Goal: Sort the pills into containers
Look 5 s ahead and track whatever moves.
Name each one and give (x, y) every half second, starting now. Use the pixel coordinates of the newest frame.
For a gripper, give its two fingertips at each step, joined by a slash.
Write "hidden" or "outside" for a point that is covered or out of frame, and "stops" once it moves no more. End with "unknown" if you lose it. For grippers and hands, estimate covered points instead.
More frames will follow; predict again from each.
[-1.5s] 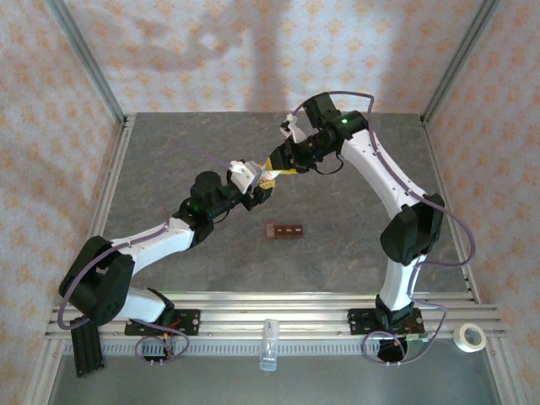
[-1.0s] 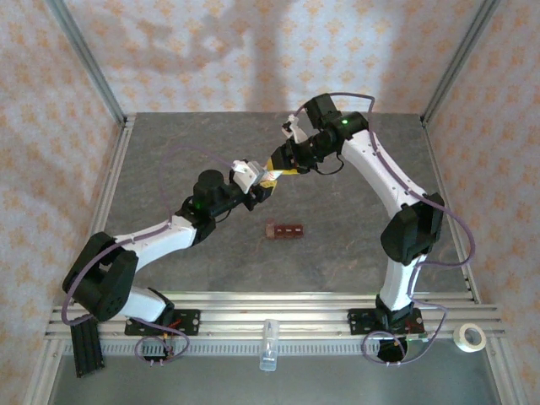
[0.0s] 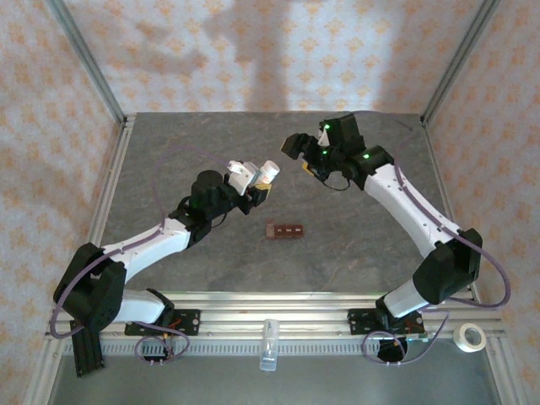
robot's right gripper: (285, 150)/(303, 165) (268, 156)/(287, 168) (266, 163)/(278, 170) (266, 164)/(277, 170) (263, 165)/(275, 171) (267, 164)/(279, 171) (268, 164)/(277, 169) (272, 162)/(278, 164) (281, 149)/(296, 156) (276, 152)/(293, 166) (271, 160)/(281, 167)

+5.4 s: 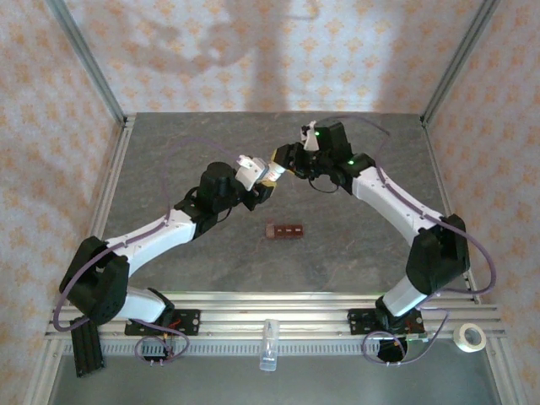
white bottle cap: (279, 165) (282, 157) (280, 166) (281, 166) (283, 161) (285, 155) (283, 155) (286, 160) (287, 160) hidden hidden
robot's left gripper: (265, 174)/(273, 183) (270, 169)/(277, 176) (265, 173)/(274, 183) (265, 174)/(274, 184) (267, 173)/(275, 182) (271, 166)/(278, 173) (268, 166)/(276, 174) (271, 170)/(278, 178) (272, 171)/(279, 179) (272, 171)/(279, 179) (266, 171)/(274, 179)
robot's right gripper: (274, 159)/(282, 164) (280, 149)/(293, 154) (290, 145)/(306, 161) (274, 157)/(287, 169) (277, 158)/(284, 164) (283, 144)/(295, 152) (290, 140)/(304, 153) (277, 146)/(290, 161) (279, 151)/(286, 159) (293, 150)/(298, 156) (318, 174)/(326, 179)

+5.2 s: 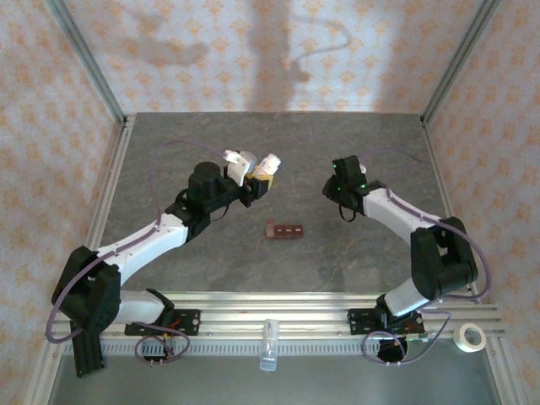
white pill bottle: (267, 166) (264, 166) (263, 167) (260, 167) (257, 167) (255, 167) (253, 168) (249, 175) (246, 183) (246, 186) (247, 189)
brown pill organizer: (284, 230) (284, 230) (284, 230) (284, 229) (283, 228) (282, 224) (283, 218) (283, 218) (283, 218) (281, 220) (280, 222)
robot's left gripper: (261, 169)/(270, 177) (259, 169)/(268, 176) (258, 170)/(267, 176) (250, 170)/(260, 175) (249, 170)/(259, 176) (249, 171)/(259, 177) (247, 172)/(257, 177) (242, 178)/(252, 184) (239, 189)/(249, 194) (240, 190)/(250, 195) (240, 194)/(250, 199)
robot's right gripper: (330, 188)/(339, 193) (341, 201)/(350, 206) (330, 197)/(348, 207) (297, 219)/(309, 222) (277, 244)/(283, 245) (269, 234)/(275, 234) (267, 227)/(273, 228) (293, 200)/(301, 203) (290, 204)/(297, 206) (292, 212)/(298, 214) (291, 219)/(297, 221)

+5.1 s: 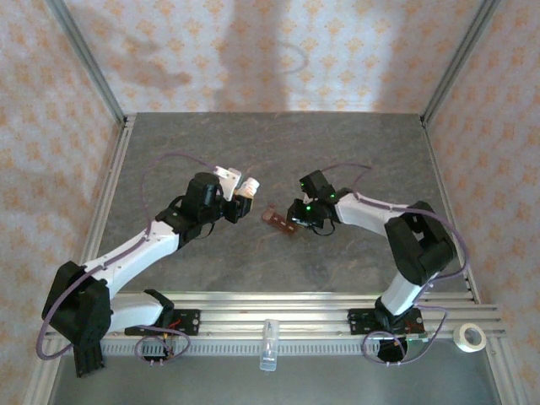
white pill bottle: (247, 190) (249, 199) (253, 210) (256, 213) (258, 213) stops
robot's left gripper: (240, 194)/(250, 199) (241, 201)/(251, 207) (245, 213)/(254, 218) (248, 217)/(257, 223) stops
robot's right gripper: (290, 219)/(296, 221) (288, 216)/(308, 218) (288, 222)/(307, 223) stops

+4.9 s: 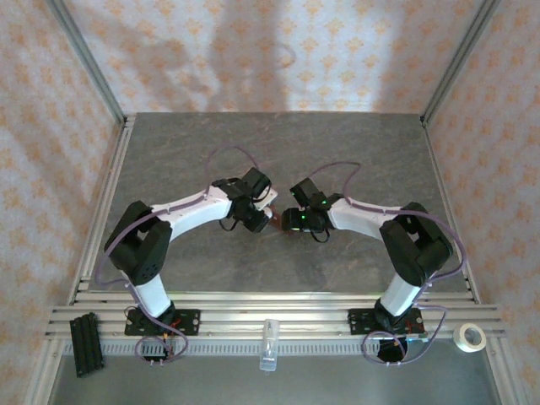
white pill bottle: (262, 213) (259, 218) (262, 217) (259, 208) (260, 179) (268, 149) (273, 143) (274, 144) (272, 145) (269, 146) (275, 156)
white bottle cap: hidden hidden hidden hidden hidden (338, 210) (338, 210) (338, 210) (331, 189) (324, 168) (309, 134)
robot's left gripper: (252, 217)/(260, 224) (250, 220)/(259, 226) (253, 220)/(262, 226) (252, 213)/(261, 219) (251, 185)/(261, 191) (266, 144)/(275, 152) (269, 144)/(278, 154) (271, 145)/(279, 155) (272, 147)/(280, 157) (266, 147)/(274, 156) (271, 155)/(279, 164)
robot's right gripper: (288, 224)/(306, 225) (288, 224)/(306, 225) (288, 224)/(306, 225) (288, 224)/(307, 225) (299, 199)/(320, 202) (327, 198)/(348, 203) (331, 205)/(349, 208) (332, 209)/(348, 212) (334, 209)/(343, 211) (322, 165)/(331, 168) (306, 132)/(314, 135)

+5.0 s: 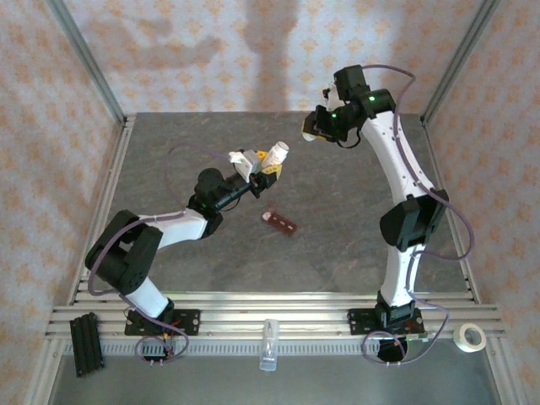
white pill bottle: (275, 156) (280, 159) (280, 162) (279, 164) (280, 166) (279, 173) (281, 175) (284, 176) (290, 175) (291, 169) (288, 163)
white bottle cap: (309, 134) (306, 142) (299, 149) (293, 156) (291, 157) (290, 165) (292, 168) (295, 170) (300, 169) (300, 162) (294, 155)
robot's left gripper: (270, 155)/(279, 164) (275, 158)/(283, 167) (276, 159)/(284, 168) (277, 161)/(284, 171) (278, 163)/(285, 173) (277, 169)/(283, 180) (278, 174)/(284, 185) (279, 174)/(285, 184) (291, 174)/(297, 186) (290, 170)/(296, 180) (286, 162)/(292, 171)
robot's right gripper: (306, 132)/(314, 135) (303, 140)/(310, 142) (296, 148)/(303, 150) (290, 154)/(297, 156) (289, 154)/(295, 156) (288, 163)/(293, 165) (287, 170)/(293, 172) (287, 168)/(294, 172) (278, 156)/(292, 164) (310, 136)/(325, 146) (315, 135)/(331, 141)

